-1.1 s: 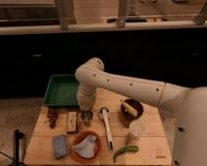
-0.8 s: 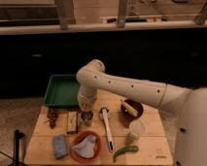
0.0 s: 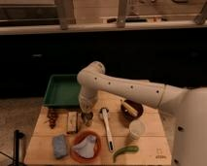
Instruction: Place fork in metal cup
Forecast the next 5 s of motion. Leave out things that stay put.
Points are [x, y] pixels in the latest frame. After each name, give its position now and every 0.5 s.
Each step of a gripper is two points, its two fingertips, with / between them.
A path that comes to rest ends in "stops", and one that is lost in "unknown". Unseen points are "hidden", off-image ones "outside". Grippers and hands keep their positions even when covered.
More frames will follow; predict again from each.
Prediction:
metal fork: [87, 116] [87, 118] [94, 120] [101, 121] stops
robot's right gripper: [90, 114]/[81, 114] [97, 115]/[75, 114] [97, 116]/[74, 114] [98, 116]/[75, 114] [98, 115]/[75, 114] stops

